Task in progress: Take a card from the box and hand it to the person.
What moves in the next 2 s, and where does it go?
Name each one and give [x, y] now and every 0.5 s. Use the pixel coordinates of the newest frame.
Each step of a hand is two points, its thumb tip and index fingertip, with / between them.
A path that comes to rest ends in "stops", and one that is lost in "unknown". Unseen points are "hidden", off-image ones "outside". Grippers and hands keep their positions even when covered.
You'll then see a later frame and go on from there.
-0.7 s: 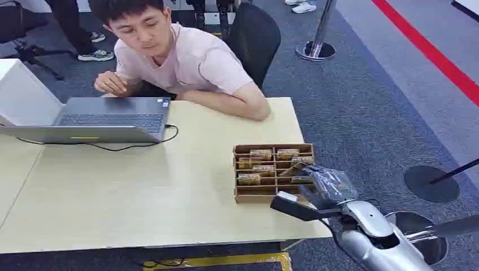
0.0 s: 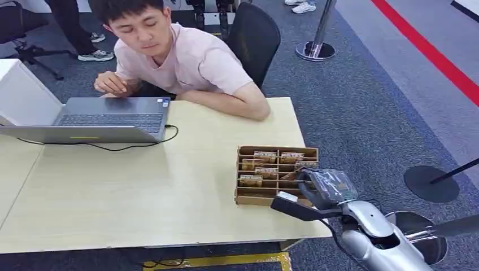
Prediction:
small printed card: [306, 165] [307, 162] [309, 156] [291, 133] [276, 118]
robot hand: [301, 182]/[299, 170] [303, 170]/[302, 162] [304, 160]/[302, 153] [285, 137]/[284, 130] [272, 125]/[270, 114]
human hand on the left: [126, 82]/[126, 90] [125, 81]/[125, 88] [121, 75]/[120, 83] [120, 71]/[118, 78] [119, 70]/[117, 78]
human hand on the right: outside outside [200, 100]/[191, 104] [255, 127]/[253, 122] [265, 125]/[268, 119]

